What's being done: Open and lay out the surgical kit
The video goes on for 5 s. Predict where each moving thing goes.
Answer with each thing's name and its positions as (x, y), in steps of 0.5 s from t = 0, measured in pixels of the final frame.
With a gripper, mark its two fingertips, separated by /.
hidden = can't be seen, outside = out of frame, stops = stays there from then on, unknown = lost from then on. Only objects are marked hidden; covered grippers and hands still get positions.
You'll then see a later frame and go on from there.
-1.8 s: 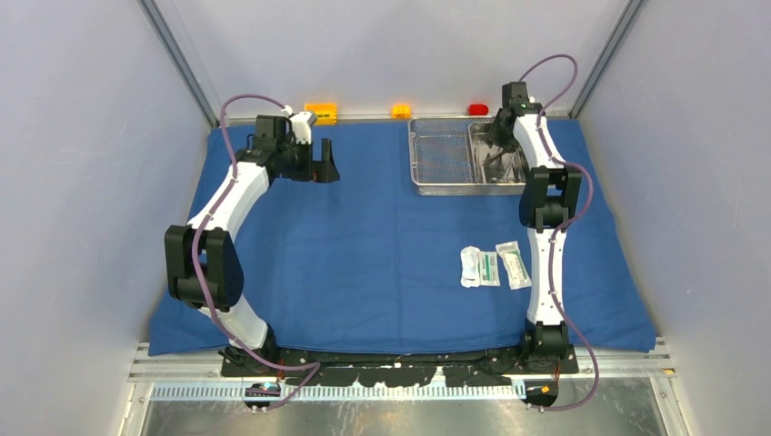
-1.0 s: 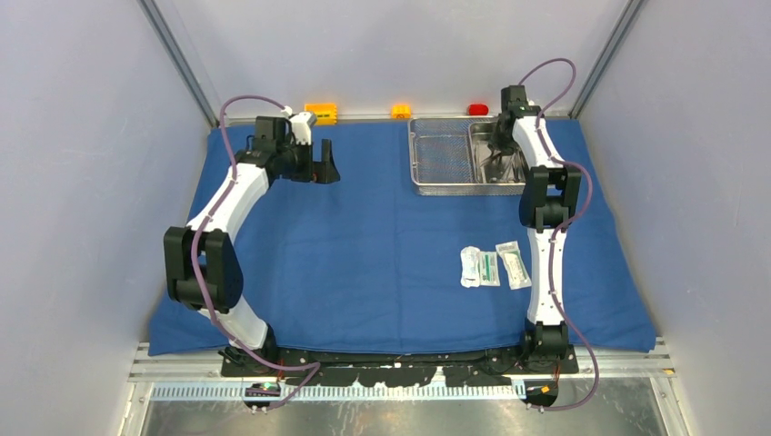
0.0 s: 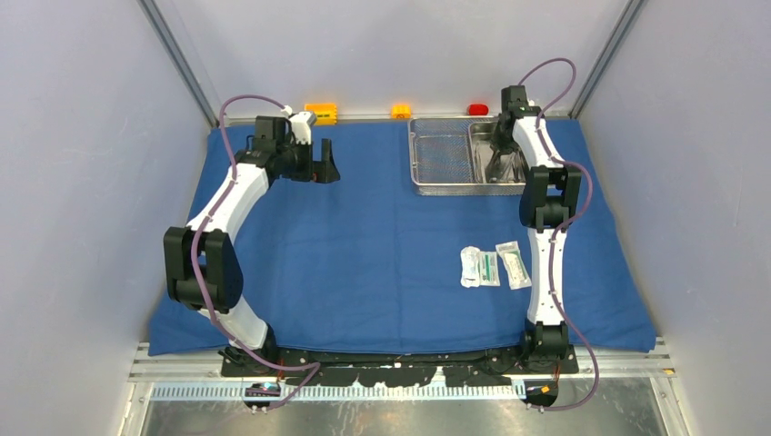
robot's right gripper: (495, 153)/(498, 154) (496, 152)/(498, 153) (501, 148)/(504, 149) (502, 141)/(505, 142) (497, 154)/(500, 155) (495, 156)/(500, 158) (496, 156)/(499, 157) (497, 154)/(499, 155) (497, 151)/(497, 151) (494, 150)/(494, 150) (495, 133)/(495, 133)

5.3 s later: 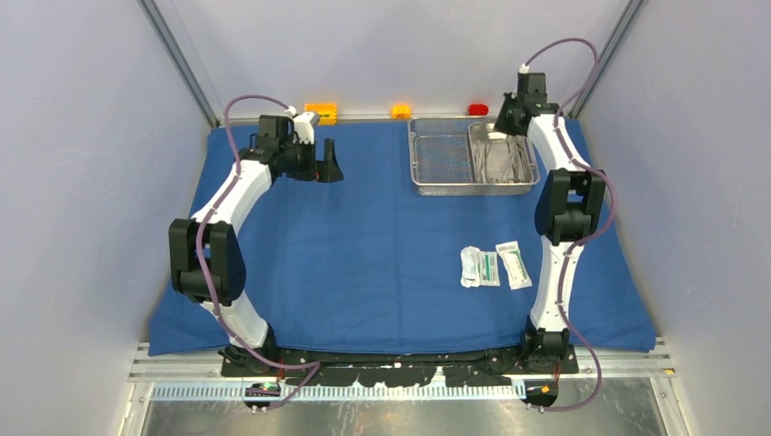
robot's right gripper: (495, 129)/(496, 130) (489, 149)/(495, 151) (481, 158)/(487, 159) (482, 150)/(486, 152) (476, 148)/(481, 149) (477, 157)/(481, 158) (480, 156)/(480, 156) (487, 149)/(487, 149) (492, 150)/(492, 150) (495, 169)/(495, 169) (498, 171)/(498, 171)

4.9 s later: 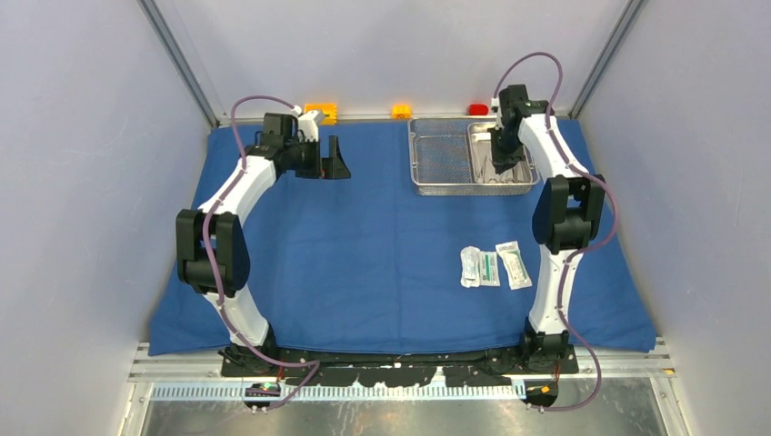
thin metal surgical instrument: (484, 169) (483, 156) (454, 173) (440, 182) (440, 184) (439, 188) (437, 194) (437, 207) (438, 237) (440, 263) (437, 264)
robot's left gripper: (325, 174)/(351, 174) (333, 172)/(357, 168) (382, 175)/(403, 167) (419, 192)/(433, 177) (433, 179)/(441, 168) (436, 177)/(440, 172) (439, 176)/(439, 175) (432, 201)/(432, 200) (447, 238)/(447, 238) (444, 245)/(444, 244) (441, 248)/(441, 248)
robot's right gripper: (498, 172)/(498, 172) (489, 165)/(489, 165) (456, 181)/(456, 181) (445, 190)/(445, 190) (445, 195)/(445, 195) (444, 195)/(444, 195) (443, 197)/(443, 197) (444, 214)/(458, 205) (464, 204)/(477, 198) (466, 207)/(479, 202) (467, 211)/(480, 206)

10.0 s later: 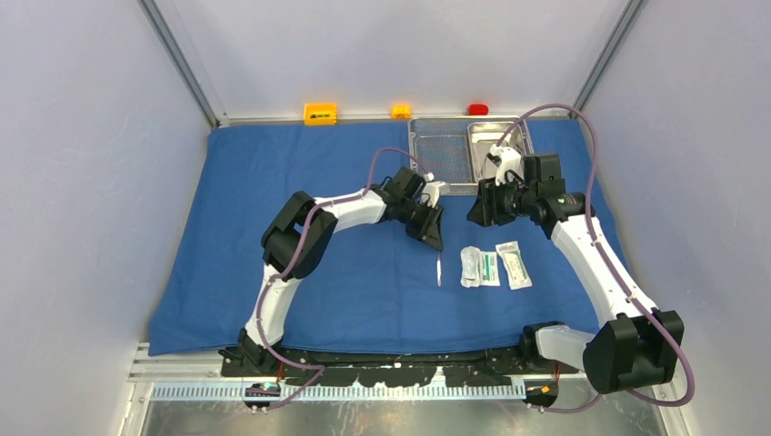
robot's left gripper: (439, 247)/(443, 249) (441, 249)/(441, 250) (441, 253)/(441, 253) (437, 246)/(437, 246) (434, 245)/(435, 246) (432, 247)/(433, 247) (430, 247)/(435, 247) (426, 242)/(435, 245) (414, 225)/(429, 234) (388, 187)/(410, 208) (381, 190)/(403, 213)
robot's right gripper: (469, 216)/(481, 212) (470, 219)/(481, 215) (471, 217)/(482, 213) (470, 217)/(481, 214) (469, 218)/(480, 214) (468, 219)/(479, 215) (468, 219)/(479, 215) (468, 219)/(479, 215) (482, 190)/(496, 188) (493, 146)/(505, 146) (487, 149)/(497, 150)

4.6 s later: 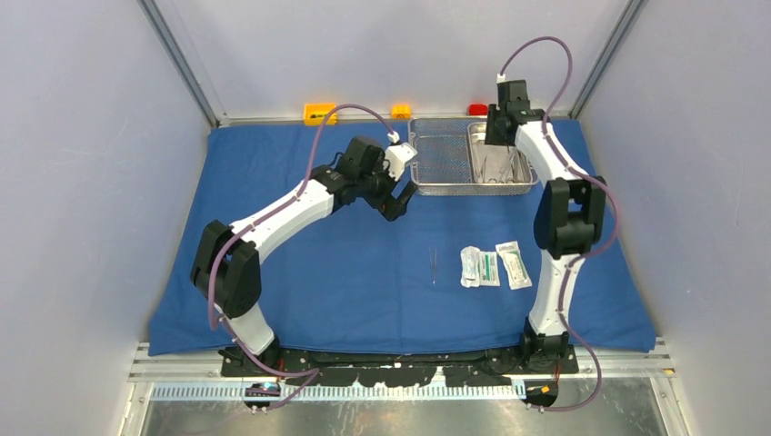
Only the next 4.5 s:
robot's right gripper: (491, 142)/(502, 142) (487, 154)/(496, 155) (485, 158)/(491, 158) (485, 159)/(489, 159) (487, 159)/(487, 159) (494, 146)/(494, 146) (480, 148)/(490, 150) (478, 161)/(484, 161) (479, 164)/(482, 164) (485, 162)/(485, 162)

